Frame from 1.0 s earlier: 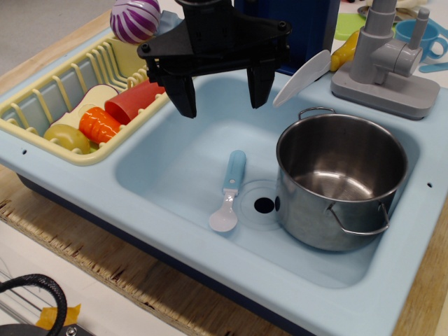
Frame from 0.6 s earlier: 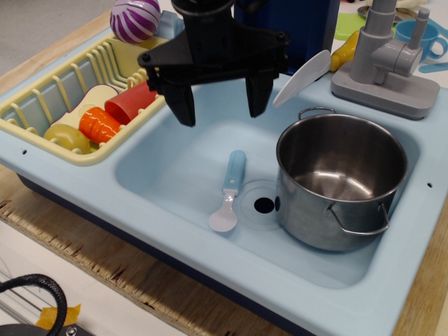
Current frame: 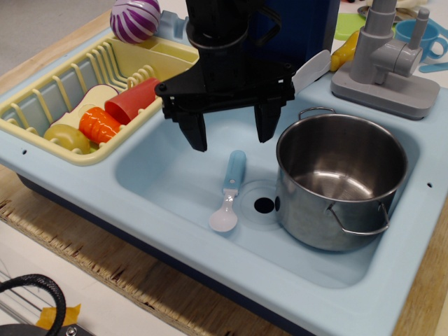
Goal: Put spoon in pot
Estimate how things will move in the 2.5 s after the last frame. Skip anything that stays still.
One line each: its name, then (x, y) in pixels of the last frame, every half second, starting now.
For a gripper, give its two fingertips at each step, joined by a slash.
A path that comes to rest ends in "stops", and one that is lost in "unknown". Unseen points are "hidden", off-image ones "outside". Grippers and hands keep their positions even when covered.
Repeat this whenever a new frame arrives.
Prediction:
white spoon with blue handle: (230, 192) (230, 192) (230, 192) (231, 192) (237, 191) (214, 175)
black robot gripper: (201, 150)/(265, 141) (199, 162)/(259, 151) (198, 180)/(257, 169) (205, 186)/(253, 178) (221, 181)/(245, 177) (195, 162)/(222, 159)

